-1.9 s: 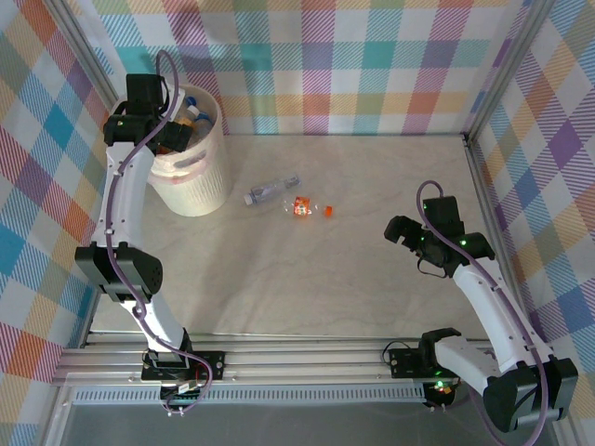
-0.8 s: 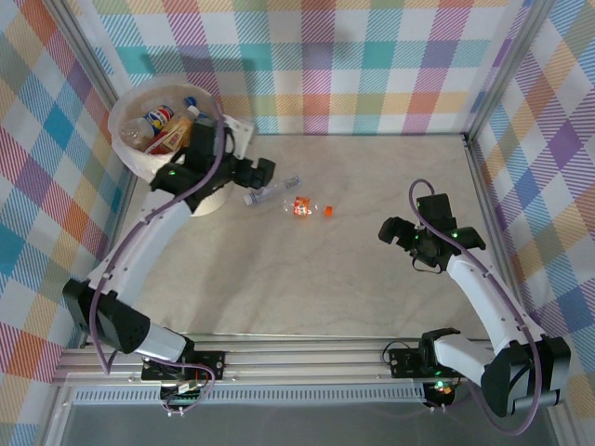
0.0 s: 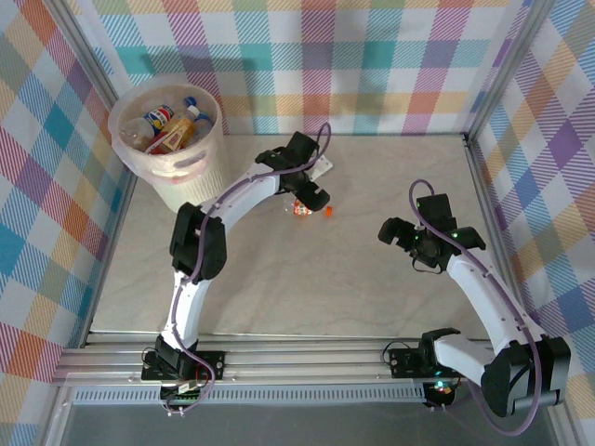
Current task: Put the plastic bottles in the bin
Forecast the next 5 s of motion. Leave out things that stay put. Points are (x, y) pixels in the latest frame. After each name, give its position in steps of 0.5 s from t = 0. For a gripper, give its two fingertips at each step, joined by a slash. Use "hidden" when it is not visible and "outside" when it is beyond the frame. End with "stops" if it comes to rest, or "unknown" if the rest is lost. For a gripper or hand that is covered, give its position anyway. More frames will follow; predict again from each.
clear bottle with orange cap and label: (307, 207) (307, 207) (307, 207) (308, 212) (299, 185) (288, 151) (260, 119) (167, 95) (128, 76) (139, 80) (142, 84)
robot's left gripper: (300, 179)/(320, 200) (303, 189)/(316, 213) (300, 196)/(311, 220) (299, 208)/(308, 225) (300, 213)/(307, 226) (301, 178)/(312, 192) (258, 123)/(275, 134) (173, 104)/(194, 107) (126, 86)/(148, 89) (131, 81)/(151, 87) (134, 83)/(153, 92)

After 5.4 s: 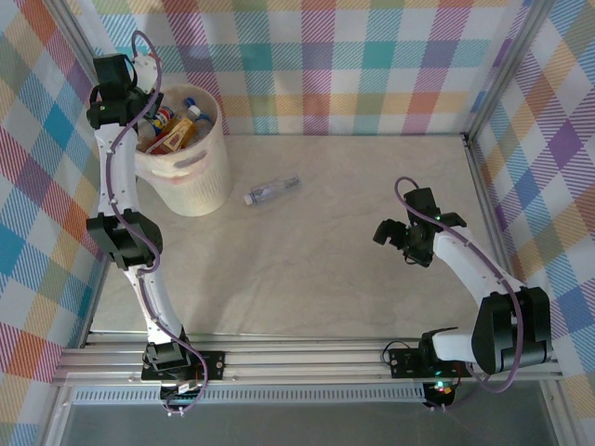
clear bottle with orange cap and label: (143, 87) (151, 94) (152, 98) (152, 98) (152, 101) (154, 105) (155, 109) (155, 109) hidden hidden hidden
robot's left gripper: (132, 85)/(151, 95) (136, 87)/(161, 102) (146, 89)/(169, 101) (131, 74)/(154, 74) (145, 83)/(160, 80) (163, 93)/(174, 94) (149, 88)/(170, 88) (134, 67)/(163, 68) (179, 127)/(202, 133) (185, 125)/(202, 129) (207, 124)/(230, 130)
robot's right gripper: (382, 239)/(411, 255) (382, 237)/(411, 253) (382, 236)/(411, 252) (382, 236)/(412, 252) (382, 236)/(411, 252) (382, 236)/(411, 251) (382, 235)/(412, 251) (378, 233)/(407, 248) (375, 232)/(404, 247) stops

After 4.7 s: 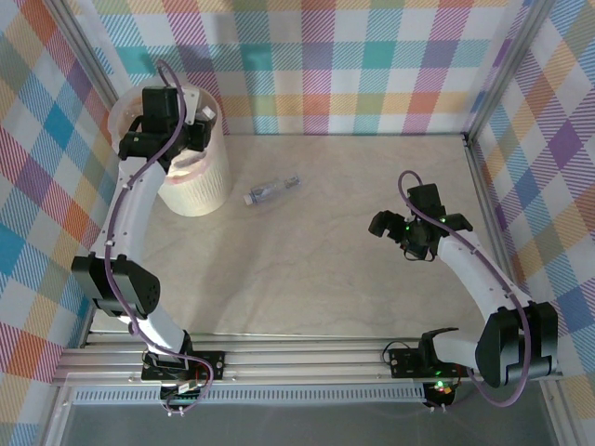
clear bottle with white cap: (273, 190) (273, 190) (273, 190) (273, 190) (273, 190) (272, 191) (275, 194) (284, 194) (283, 183) (269, 164) (173, 76)
robot's left gripper: (187, 125)/(204, 129) (234, 130)/(258, 140) (271, 168)/(294, 185) (273, 169)/(296, 187) (264, 179)/(285, 195) (265, 185)/(279, 194) (268, 194)/(281, 201) (277, 192)/(290, 197) (283, 183)/(296, 188) (262, 161)/(276, 166) (163, 80)/(181, 85)
robot's right gripper: (375, 229)/(404, 245) (378, 229)/(407, 244) (389, 232)/(419, 247) (390, 233)/(421, 249) (390, 234)/(421, 250) (389, 234)/(420, 250) (388, 236)/(419, 252) stops

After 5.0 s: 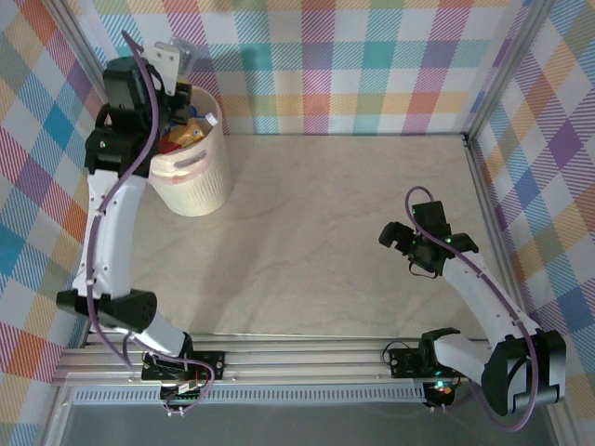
clear bottle with orange cap and label: hidden (153, 108) (153, 108) (153, 108) hidden hidden hidden hidden (153, 108) (164, 106) (175, 105)
clear bottle with white cap: (173, 76) (165, 77) (168, 79) (170, 80) (173, 87) (175, 90) (176, 92) (177, 93) (178, 95) (189, 93) (200, 91)
white bin with plastic liner: (173, 147) (173, 147) (173, 147) (173, 147) (173, 147) (173, 147) (173, 147) (173, 147) (173, 147) (186, 146) (198, 145)
robot's left gripper: (164, 81)/(182, 85) (150, 71)/(165, 79) (149, 77)/(162, 88) (149, 85)/(161, 97) (151, 90)/(166, 106) (152, 88)/(172, 111) (157, 84)/(178, 108) (141, 58)/(172, 77) (71, 77)/(106, 71) (69, 127)/(85, 108) (100, 143)/(114, 126)

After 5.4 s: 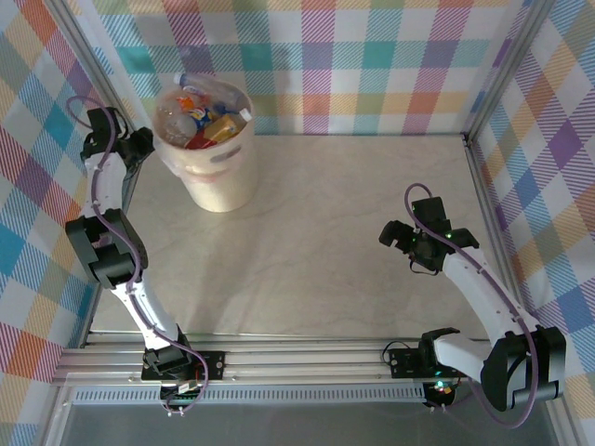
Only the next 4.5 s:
clear bottle with orange cap and label: (184, 104) (200, 103) (206, 103) stops
clear bottle with white cap: (209, 89) (224, 89) (231, 88) stops
white bin with plastic liner: (208, 144) (224, 142) (230, 141) stops
robot's left gripper: (140, 156)/(155, 141) (154, 166)/(171, 152) (153, 222)/(175, 209) (167, 226)/(193, 219) (180, 229)/(205, 223) (192, 221)/(222, 219) stops
robot's right gripper: (388, 237)/(418, 254) (395, 239)/(427, 254) (404, 234)/(438, 243) (400, 229)/(435, 232) (399, 214)/(433, 214) (394, 212)/(426, 209) (388, 222)/(418, 219) (388, 213)/(418, 210) stops

